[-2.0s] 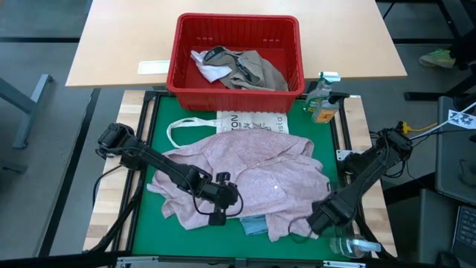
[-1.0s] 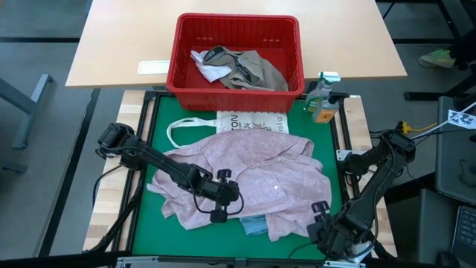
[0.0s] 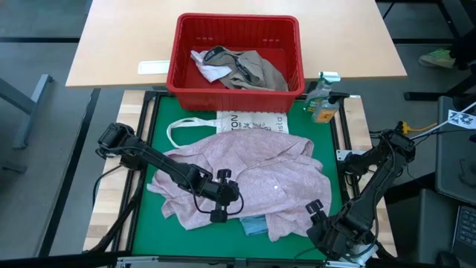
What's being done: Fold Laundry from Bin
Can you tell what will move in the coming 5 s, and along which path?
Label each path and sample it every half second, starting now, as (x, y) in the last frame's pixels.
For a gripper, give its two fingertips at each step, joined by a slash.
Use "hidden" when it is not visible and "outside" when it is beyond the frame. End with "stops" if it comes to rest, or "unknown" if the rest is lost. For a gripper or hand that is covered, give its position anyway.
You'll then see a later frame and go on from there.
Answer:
robot's left gripper: (236, 200)/(236, 200) (236, 198)/(236, 198) (236, 198)/(236, 198) (229, 215)/(229, 215) (218, 225)/(218, 226) (222, 210)/(224, 219) (228, 204)/(228, 205) (234, 183)/(234, 184) (236, 177)/(236, 177) (235, 180)/(235, 180) (228, 186)/(228, 192)
robot's right gripper: (319, 235)/(314, 227) (314, 231)/(309, 223) (314, 228)/(309, 220) (315, 218)/(311, 211) (319, 214)/(315, 206) (321, 212)/(317, 204) (296, 199)/(293, 191) (260, 190)/(257, 181) (243, 182)/(242, 173) (236, 177)/(236, 174) (233, 166)/(233, 166)

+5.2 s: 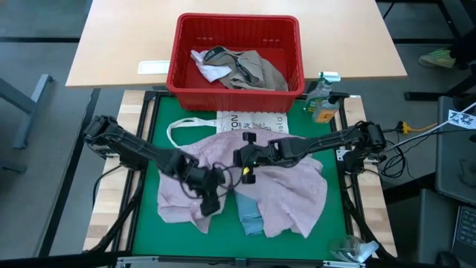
robot's left gripper: (217, 197)/(219, 204) (210, 216)/(212, 224) (210, 211)/(213, 217) (208, 211)/(208, 211) (190, 196)/(190, 197) (171, 175)/(172, 176) (168, 171)/(175, 177) (190, 185)/(197, 191) (190, 185)/(196, 190) (186, 182)/(188, 184) (172, 175)/(173, 176)

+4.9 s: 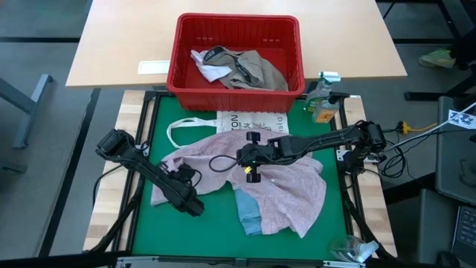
pink button-up shirt: (245, 173) (245, 173) (245, 173) (245, 173) (245, 173) (245, 173) (245, 174) (241, 179) (239, 183) (238, 183) (240, 180)
robot's left gripper: (173, 175)/(173, 176) (169, 176)/(173, 179) (185, 180)/(190, 186) (197, 194)/(199, 201) (198, 189)/(200, 196) (201, 191)/(201, 193) (197, 199)/(197, 199) (192, 225)/(192, 225) (186, 239)/(186, 239) (179, 247)/(179, 247) (191, 232)/(191, 232)
robot's right gripper: (240, 157)/(240, 156) (240, 156)/(240, 156) (240, 156)/(240, 156) (240, 156)/(240, 156) (240, 156)/(240, 156) (240, 156)/(240, 156) (240, 156)/(240, 156) (240, 161)/(240, 160) (253, 166)/(253, 158) (279, 186)/(278, 179) (285, 164)/(285, 157)

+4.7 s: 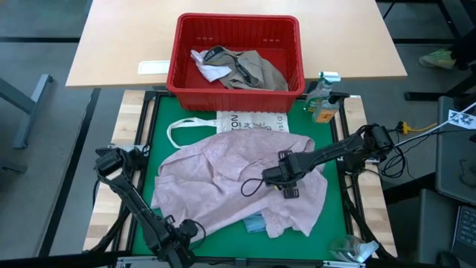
robot's left gripper: (183, 243)/(183, 243) (193, 225)/(193, 225) (195, 224)/(195, 224) (196, 222)/(196, 222) (197, 222)/(197, 222) (198, 222)/(198, 222) stops
robot's right gripper: (285, 179)/(284, 172) (286, 156)/(286, 149) (290, 173)/(291, 166) (308, 217)/(305, 208) (317, 231)/(314, 222) (322, 231)/(320, 222) (319, 231)/(318, 222) (313, 231)/(313, 223) (312, 232)/(313, 224) (309, 227)/(311, 220) (306, 223)/(307, 219)

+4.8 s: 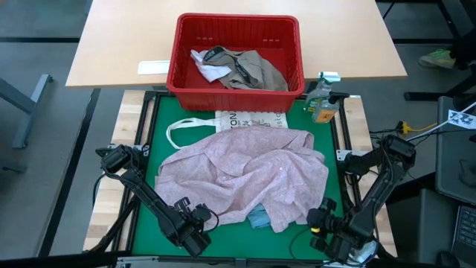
pink button-up shirt: (241, 177) (242, 180) (242, 182) (242, 187) (242, 190) (242, 192) (242, 191) (234, 180) (231, 178) (231, 173) (230, 171)
robot's left gripper: (200, 220)/(200, 220) (197, 224)/(197, 224) (192, 237)/(192, 237) (174, 252)/(174, 252) (183, 260)/(183, 260) outside (172, 259)/(172, 259) (174, 226)/(174, 226) (174, 202)/(174, 202) (179, 181)/(179, 181) (172, 182)/(172, 182)
robot's right gripper: (307, 225)/(309, 218) (309, 223)/(309, 222) (320, 232)/(320, 232) (339, 228)/(339, 228) (350, 236)/(350, 236) (356, 239)/(356, 238) (357, 234)/(357, 234) (337, 183)/(337, 183) (327, 161)/(327, 161) (326, 135)/(327, 135) (318, 122)/(318, 122)

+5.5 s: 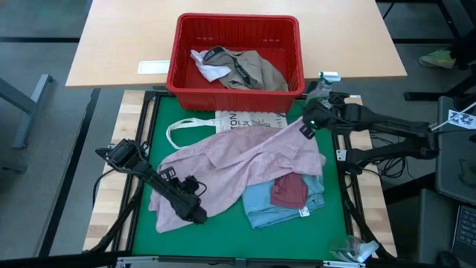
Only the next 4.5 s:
robot's left gripper: (171, 182)/(172, 184) (174, 183)/(176, 187) (182, 187)/(183, 189) (187, 190)/(187, 190) (211, 199)/(211, 199) (218, 204)/(218, 204) (216, 210)/(217, 210) (202, 211)/(202, 212) (194, 213)/(194, 214) (203, 210)/(203, 210)
robot's right gripper: (313, 112)/(313, 112) (307, 114)/(307, 113) (306, 116)/(309, 112) (315, 136)/(319, 130) (318, 167)/(321, 162) (318, 176)/(321, 170) (316, 171)/(317, 169) (330, 170)/(330, 170) (340, 173)/(340, 172) (340, 174)/(340, 174)

